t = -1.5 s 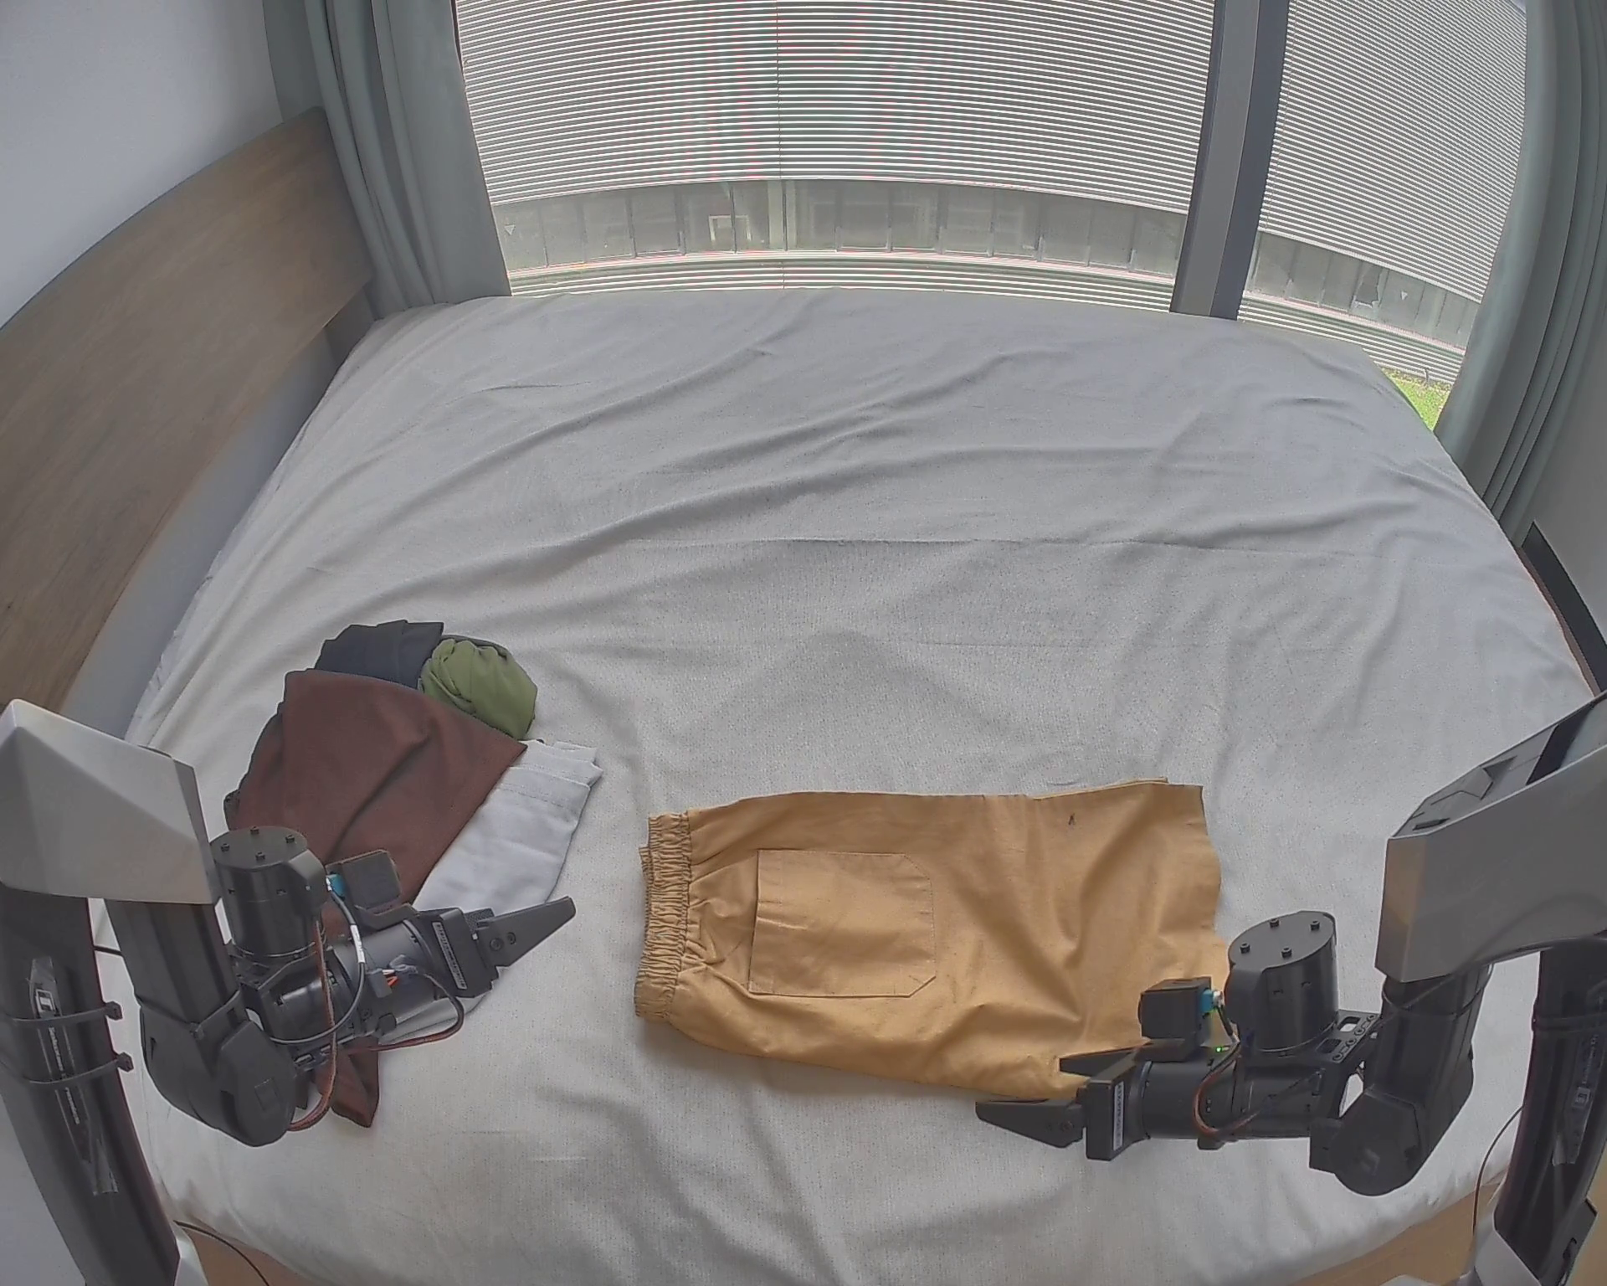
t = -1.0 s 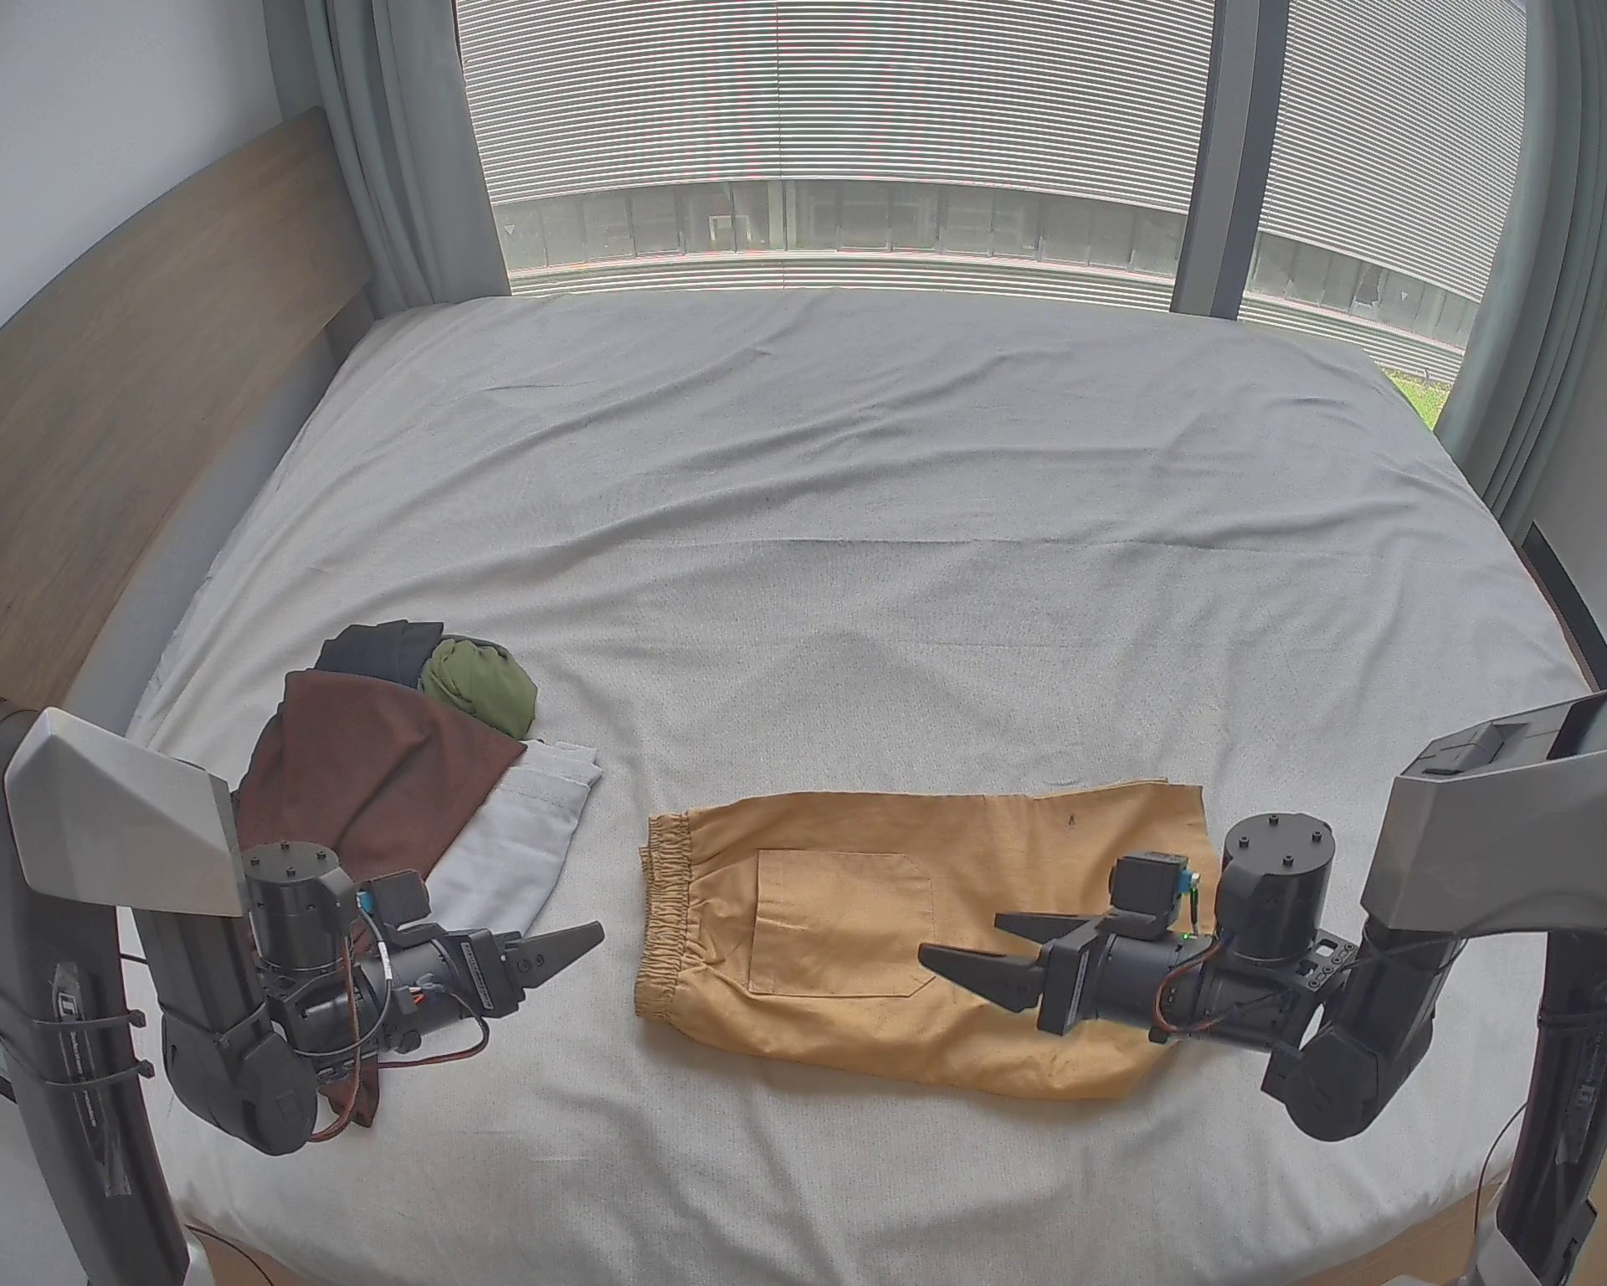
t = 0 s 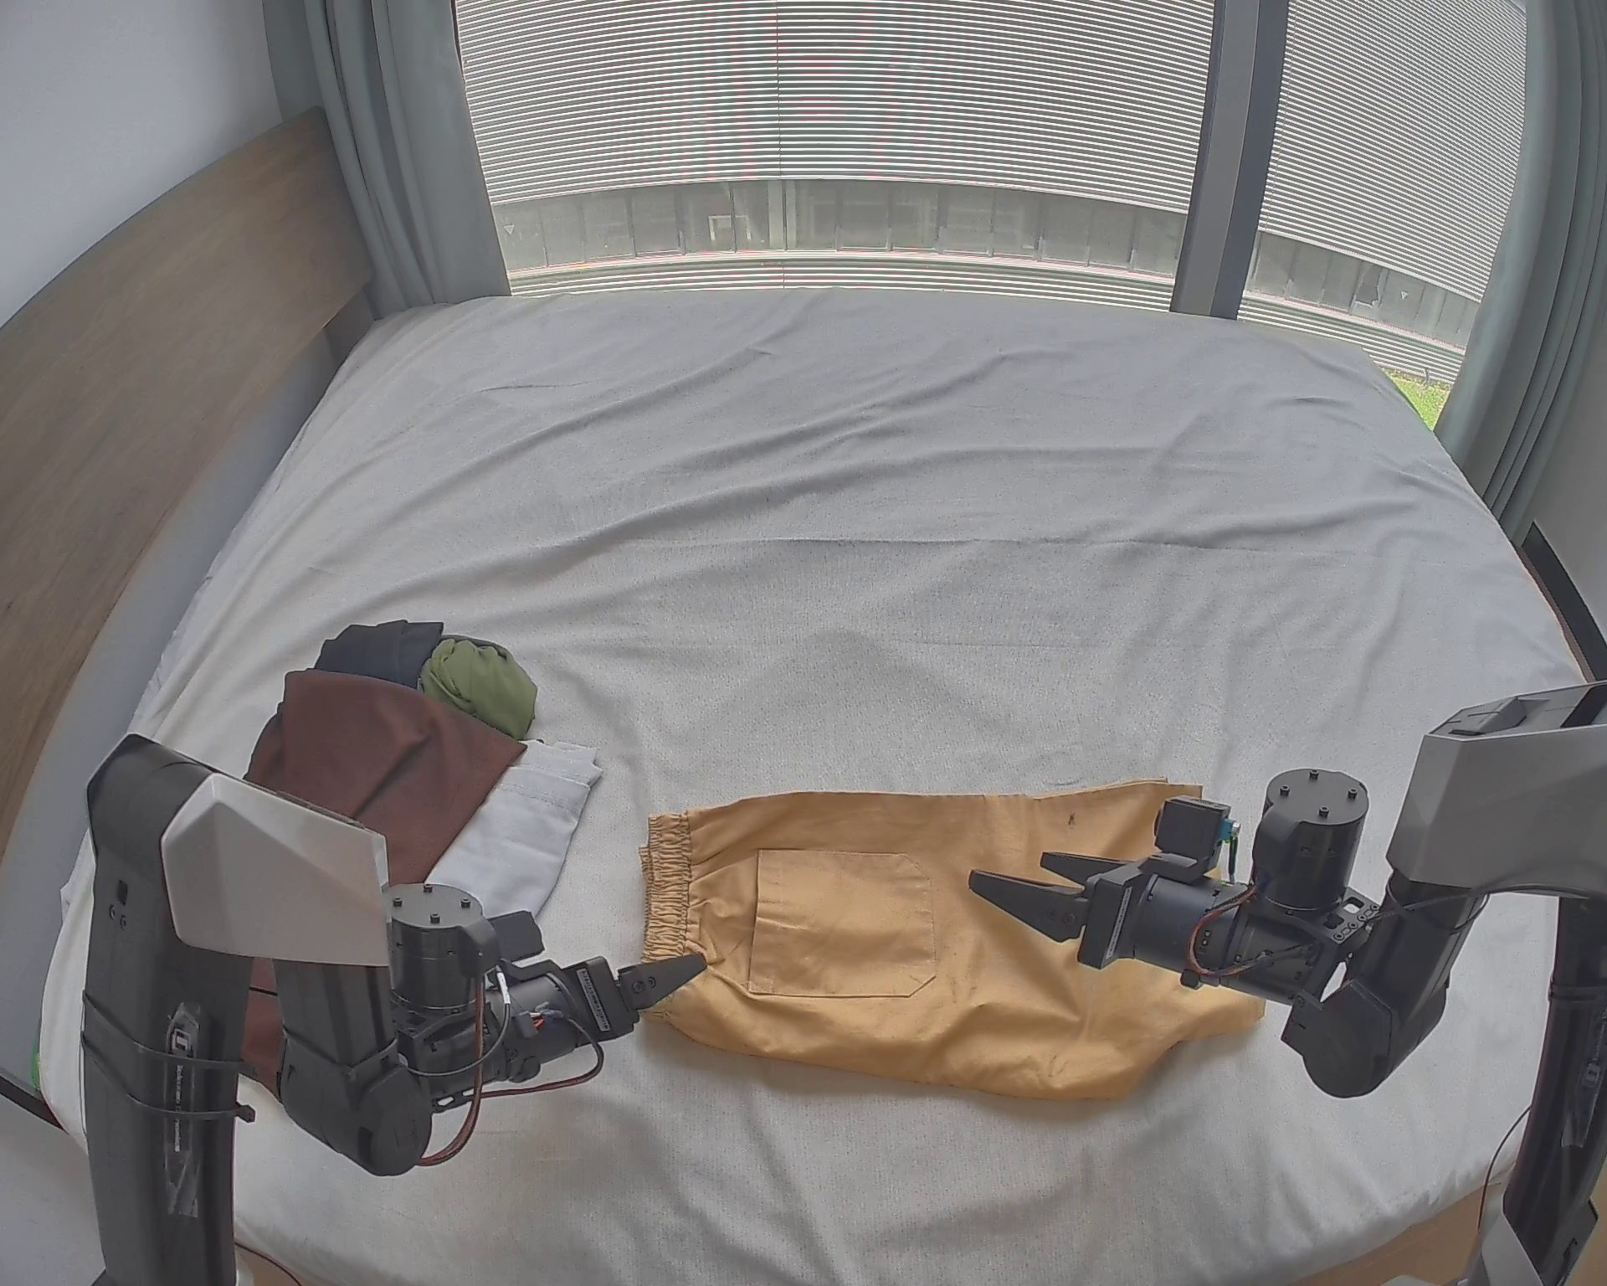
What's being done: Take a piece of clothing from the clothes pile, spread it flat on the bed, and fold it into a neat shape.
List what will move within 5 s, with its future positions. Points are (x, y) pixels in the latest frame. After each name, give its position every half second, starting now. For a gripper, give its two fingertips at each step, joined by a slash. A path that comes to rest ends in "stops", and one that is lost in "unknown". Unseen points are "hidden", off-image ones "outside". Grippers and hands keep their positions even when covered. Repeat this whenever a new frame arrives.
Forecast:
tan shorts: (947, 934) (947, 934) (947, 934) (947, 934) (947, 934) (947, 934) (943, 931) (902, 933) (854, 939) (821, 939) (849, 939)
robot's left gripper: (619, 980)/(698, 958) (635, 998)/(715, 969) (648, 973)/(730, 945) (652, 987)/(734, 958) (658, 976)/(741, 946) (672, 952)/(752, 916) (690, 931)/(700, 926) (620, 934)/(630, 929) (557, 931)/(566, 926) (521, 918)/(530, 914) (610, 883)/(621, 880)
robot's right gripper: (977, 872)/(1047, 853) (972, 870)/(1043, 851) (971, 865)/(1041, 846) (969, 867)/(1039, 847) (968, 868)/(1039, 849) (967, 868)/(1038, 848) (967, 868)/(1038, 849) (962, 878)/(1033, 857) (958, 887)/(1029, 866) stops

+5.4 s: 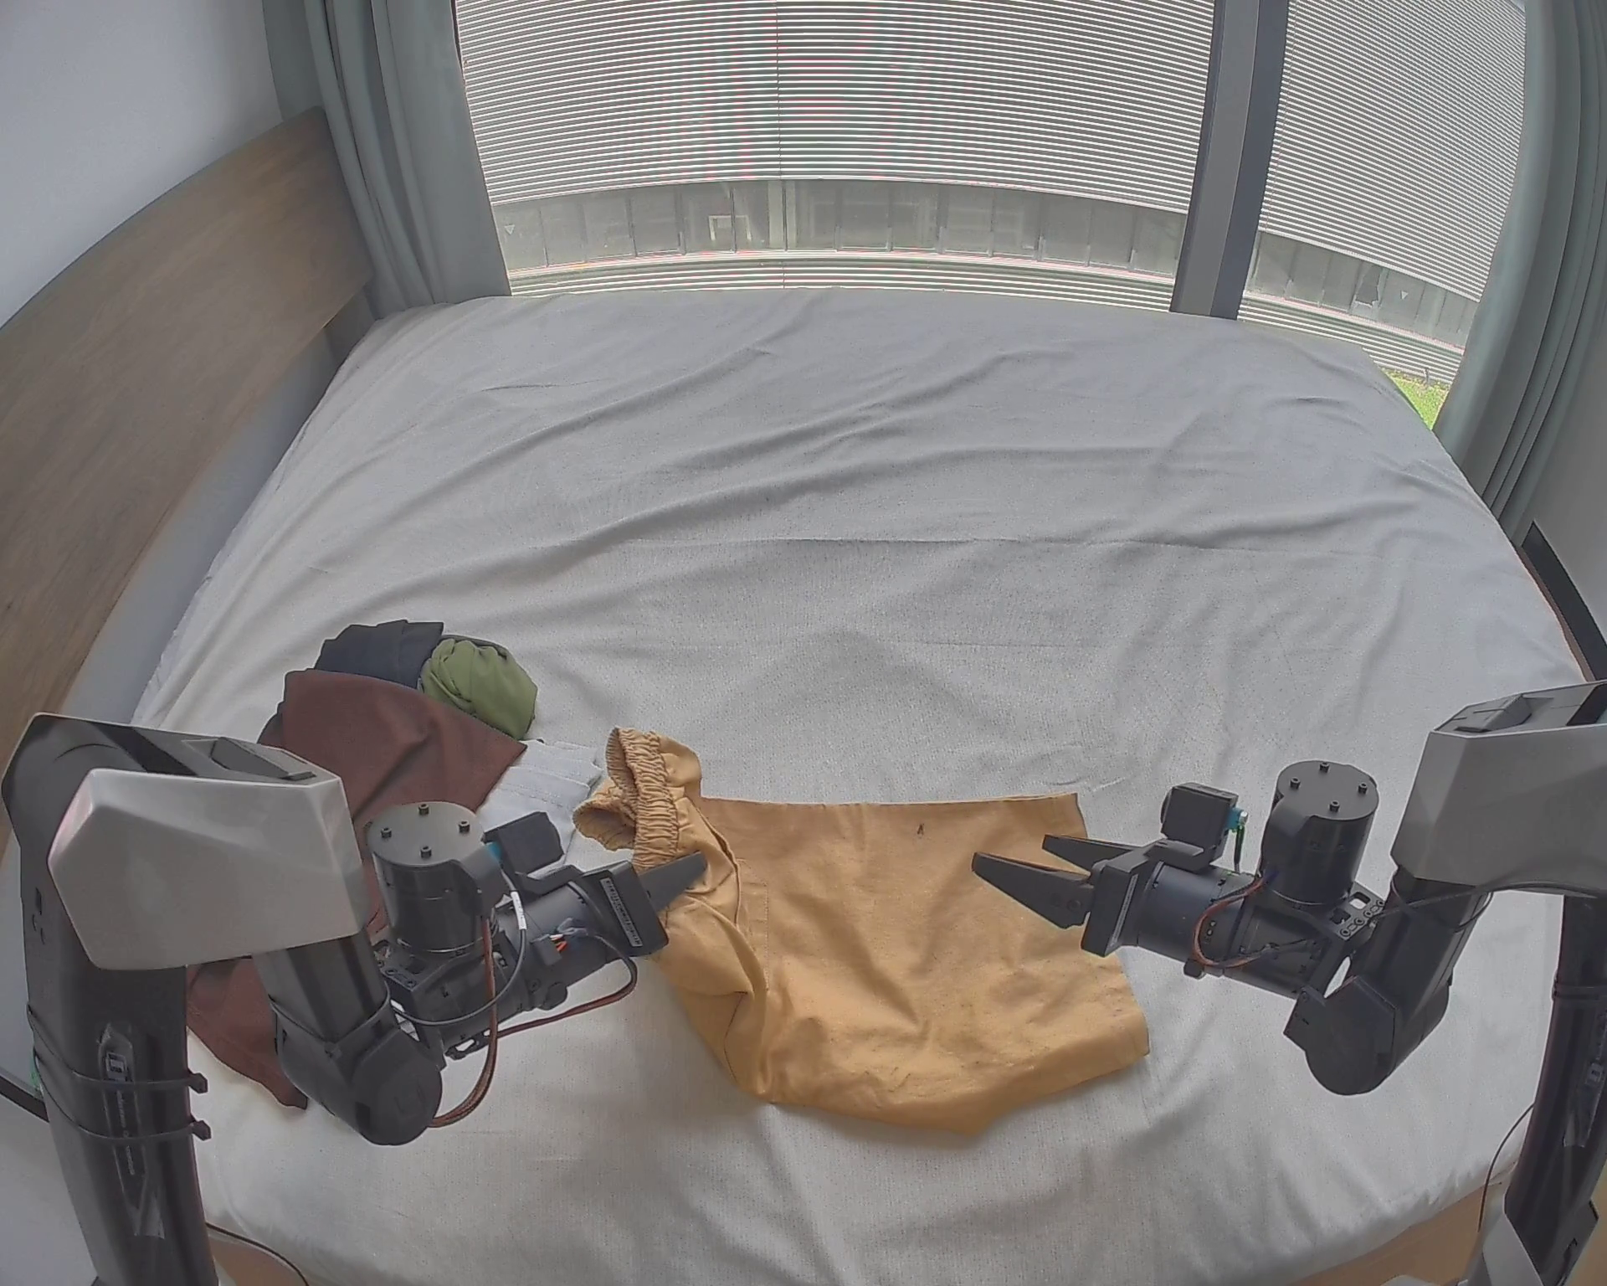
tan shorts: (876, 939) (911, 937) (937, 934) (959, 939) (967, 946) (967, 954) stops
robot's left gripper: (687, 861)/(698, 858) (785, 853)/(797, 850) (875, 859)/(887, 856) (943, 871)/(956, 868) (999, 896)/(1012, 893) (1001, 916)/(1020, 913) (933, 890)/(1032, 872) (776, 861)/(868, 839) (592, 872)/(665, 855) (462, 876)/(532, 889) (438, 909)/(512, 941)
robot's right gripper: (980, 855)/(1049, 837) (1027, 807)/(1093, 796) (1062, 783)/(1123, 778) (1075, 763)/(1132, 763) (1081, 753)/(1138, 755) (1081, 749)/(1138, 752) (1078, 754)/(1134, 757) (1068, 772)/(1126, 773) (1054, 794)/(1114, 793) (1057, 835)/(1119, 827) (1087, 874)/(1151, 865)

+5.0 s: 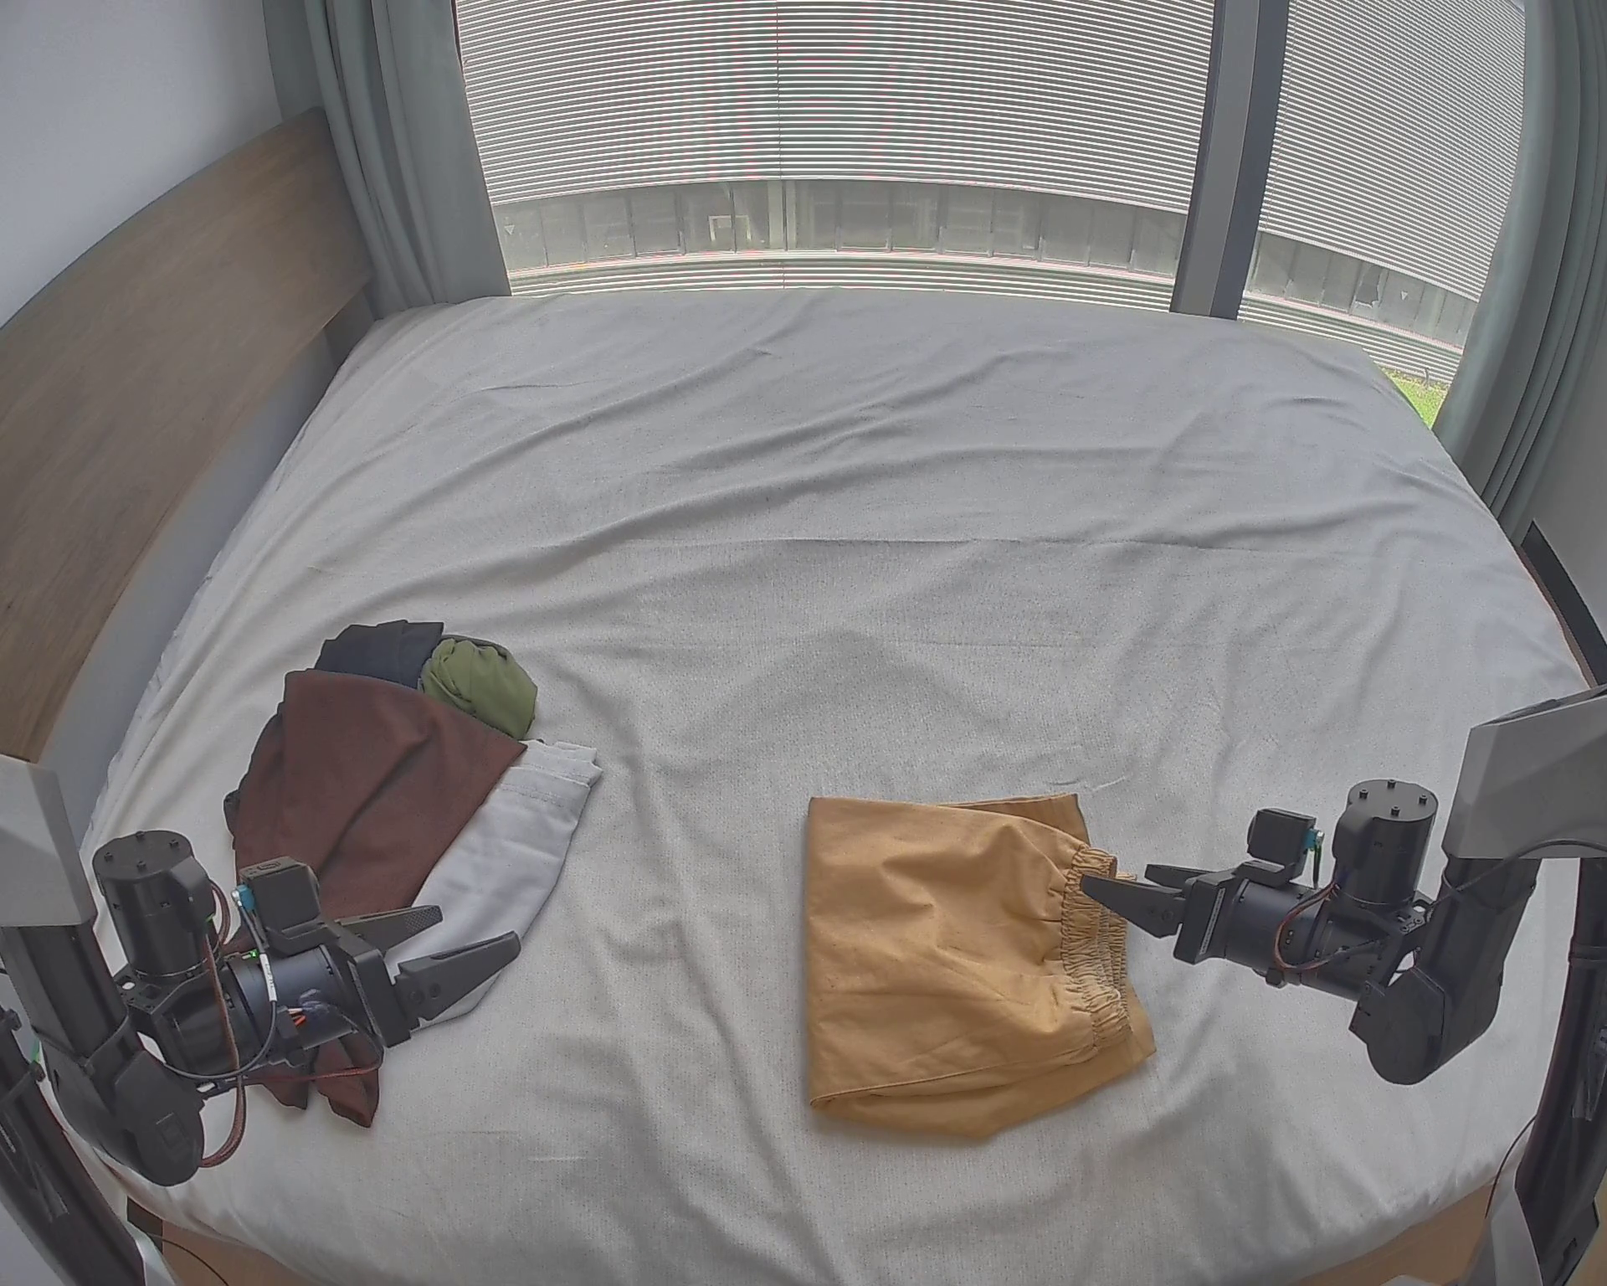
tan shorts: (967, 962) (967, 962) (967, 962) (967, 962) (967, 962) (964, 962) (947, 945) (923, 918) (891, 859) (855, 746) (830, 683)
robot's left gripper: (438, 909)/(512, 941) (435, 918)/(509, 950) (439, 925)/(511, 957) (441, 935)/(513, 967) (443, 939)/(515, 970) (443, 942)/(515, 974) (442, 942)/(514, 973) (440, 942)/(512, 974) (443, 949)/(514, 981) stops
robot's right gripper: (1087, 874)/(1151, 865) (1090, 908)/(1155, 902) (1084, 939)/(1149, 934) (1077, 980)/(1142, 977) (1043, 1016)/(1107, 1016) (1024, 1018)/(1088, 1019) (1045, 1016)/(1056, 1016) (987, 939)/(997, 935) (961, 816)/(969, 813) (919, 677)/(927, 678) (888, 606)/(897, 608)

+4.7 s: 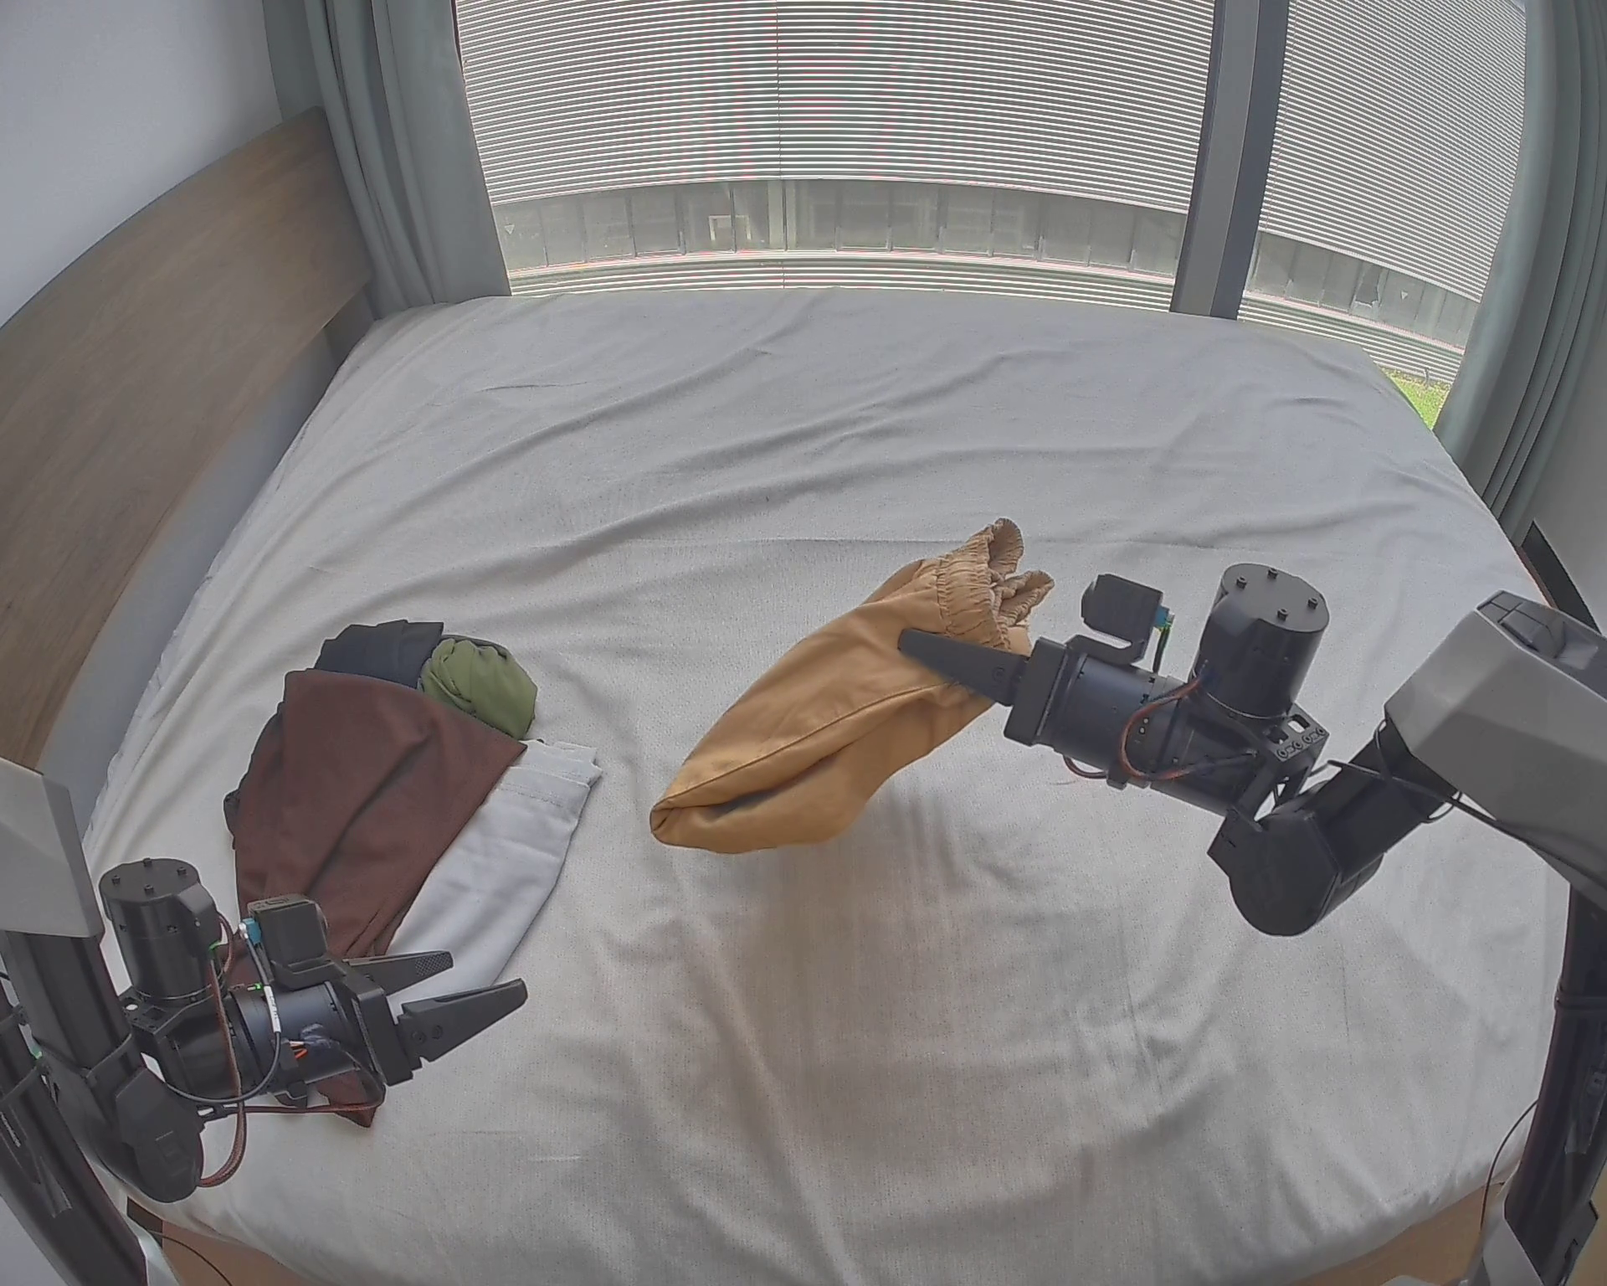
tan shorts: (841, 701) (822, 672) (803, 643) (801, 696) (834, 771) (839, 784) stops
robot's left gripper: (449, 955)/(519, 989) (450, 960)/(520, 992) (452, 966)/(521, 997) (454, 973)/(523, 1003) (456, 976)/(526, 1005) (455, 975)/(524, 1004) (455, 974)/(524, 1004) (455, 974)/(524, 1004) (453, 974)/(522, 1003) (449, 960)/(519, 992) (378, 842)/(439, 891)
robot's right gripper: (907, 634)/(916, 636) (880, 604)/(889, 606) (858, 579)/(867, 582) (851, 669)/(861, 670) (916, 763)/(926, 763) (916, 822)/(927, 821) (951, 800)/(1009, 797) (952, 703)/(1012, 700) (893, 784)/(956, 775) (907, 779)/(973, 772) (1092, 630)/(1156, 621)

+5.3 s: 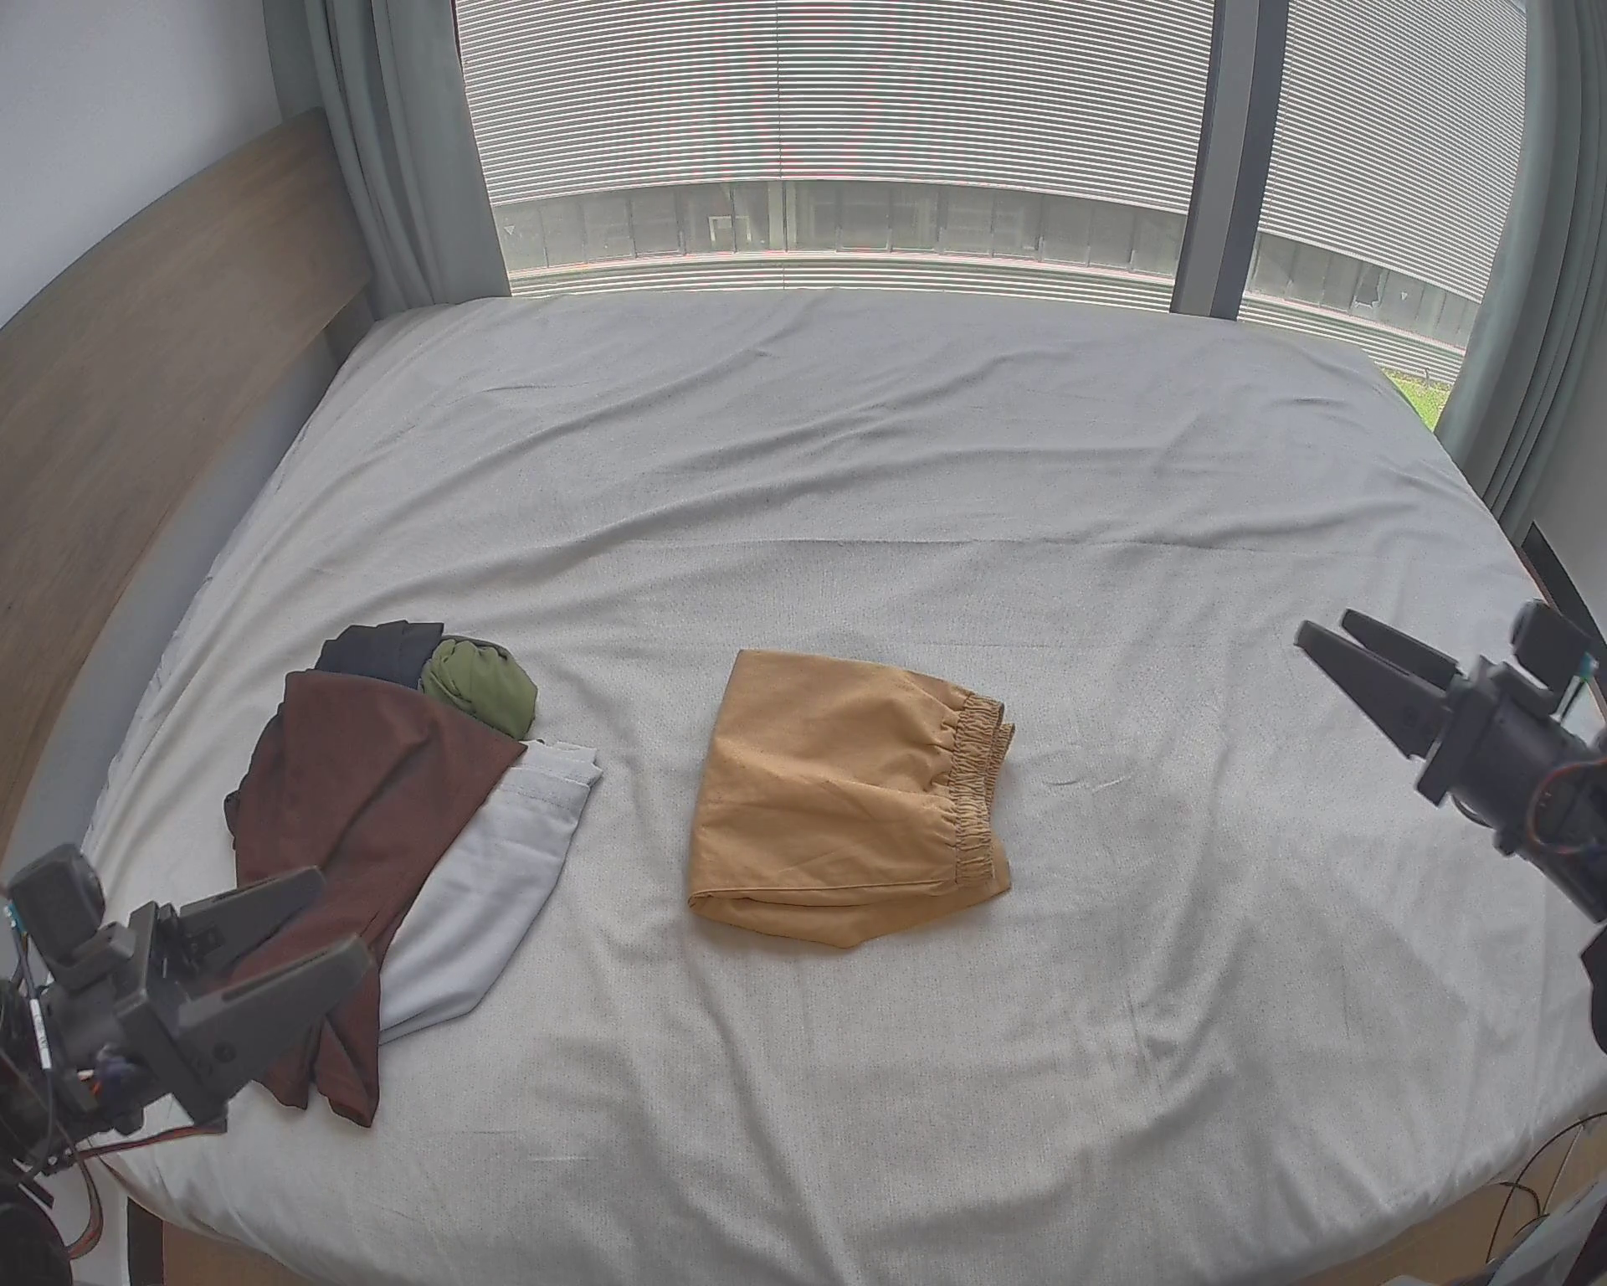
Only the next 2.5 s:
robot's left gripper: (312, 870)/(351, 946) (222, 1016)/(223, 1167) (112, 1059)/(165, 1216) (128, 1093)/(245, 1243) (67, 1062)/(185, 1142) (72, 1076)/(187, 1142)
robot's right gripper: (1311, 622)/(1353, 610) (1542, 832)/(1547, 773) (1540, 1102)/(1582, 992) (1540, 1059)/(1602, 996) (1547, 1041)/outside (1567, 1021)/outside

